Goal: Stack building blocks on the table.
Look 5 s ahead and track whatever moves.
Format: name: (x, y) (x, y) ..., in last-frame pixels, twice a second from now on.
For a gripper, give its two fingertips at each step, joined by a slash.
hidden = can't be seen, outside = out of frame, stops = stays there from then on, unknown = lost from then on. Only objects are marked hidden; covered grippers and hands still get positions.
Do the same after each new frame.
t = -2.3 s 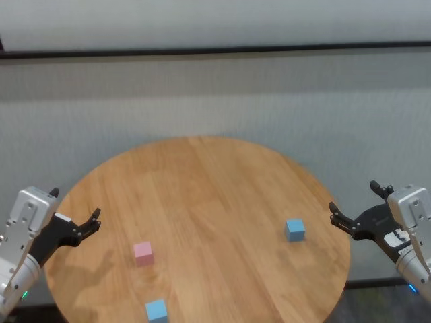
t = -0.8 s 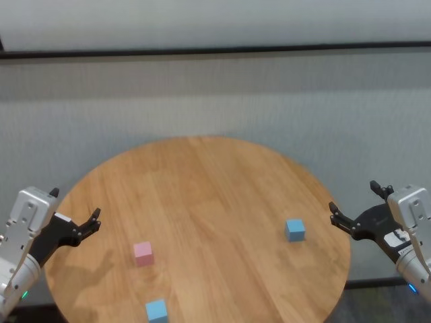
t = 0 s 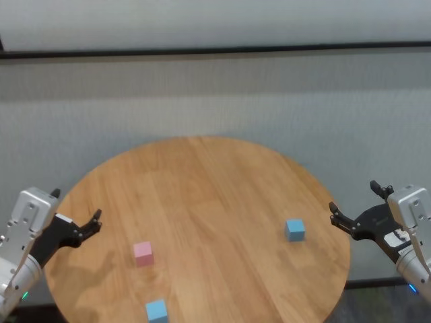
robot's left gripper: (58, 186)/(96, 207) (64, 194)/(100, 219) (85, 212)/(118, 242) (119, 234)/(147, 268) (141, 251)/(165, 290) (147, 265)/(166, 305) (153, 272)/(170, 312) (158, 279)/(175, 319) (159, 280)/(175, 319) (159, 280)/(176, 319) (159, 284)/(176, 322)

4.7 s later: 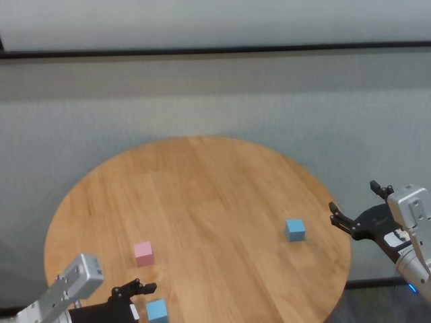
blue cube: (157, 313) (157, 313) (157, 313) (158, 307) (160, 296) (164, 281) (186, 252) (208, 239) (216, 238) (224, 238) (218, 240)
robot's left gripper: (159, 281)/(176, 320) (159, 285)/outside (160, 286)/outside (162, 289)/(174, 319) (163, 290)/(171, 308) (170, 265)/(178, 279) (190, 236)/(199, 250) (210, 223)/(218, 237) (219, 221)/(228, 234) (224, 223)/(232, 235) (220, 224)/(229, 236)

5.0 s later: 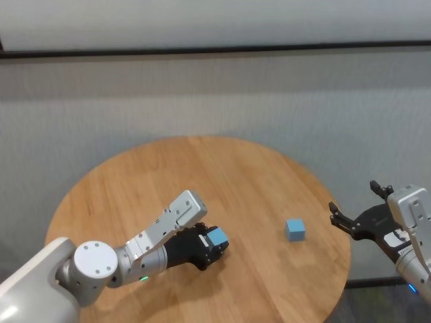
robot's left gripper: (220, 224)/(229, 236) (216, 223)/(227, 237) (200, 207)/(218, 229) (162, 193)/(187, 220) (134, 199)/(161, 227) (125, 204)/(152, 233) stops
robot's right gripper: (331, 203)/(369, 184) (331, 203)/(369, 184) (331, 203)/(369, 184) (331, 203)/(369, 184) (331, 203)/(369, 184) (323, 208)/(359, 189) (304, 221)/(339, 203) (290, 224)/(324, 208) (284, 226)/(318, 210) (280, 231)/(314, 215) (280, 234)/(315, 219)

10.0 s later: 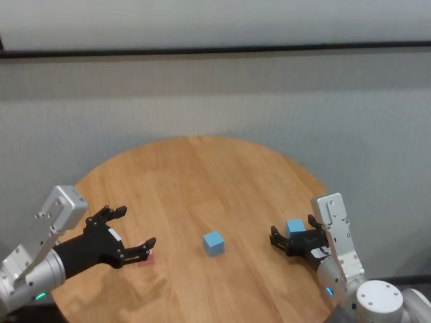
blue cube: (295, 230) (295, 230) (295, 230) (297, 229) (295, 223) (279, 209) (252, 203) (233, 206) (223, 214) (220, 222) (219, 228)
robot's right gripper: (273, 229)/(307, 219) (274, 229)/(305, 220) (279, 228)/(302, 222) (284, 227)/(299, 223) (283, 220)/(296, 216) (265, 206)/(277, 201) (236, 201)/(248, 195) (217, 206)/(228, 199) (208, 215)/(219, 208) (206, 225)/(217, 218) (205, 231)/(216, 224)

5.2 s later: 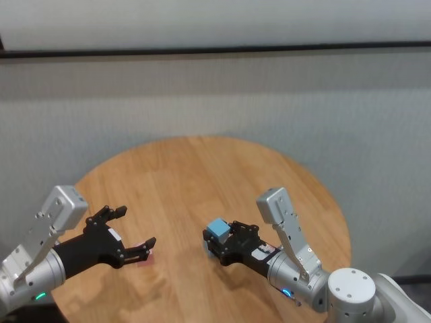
robot's right gripper: (204, 233)/(215, 225) (202, 234)/(213, 227) (201, 234)/(212, 227) (202, 234)/(213, 227) (201, 234)/(212, 227) (201, 235)/(212, 228) (200, 235)/(211, 228) (200, 234)/(211, 227) (199, 234)/(212, 226) (198, 230)/(219, 217) (211, 210)/(241, 195)

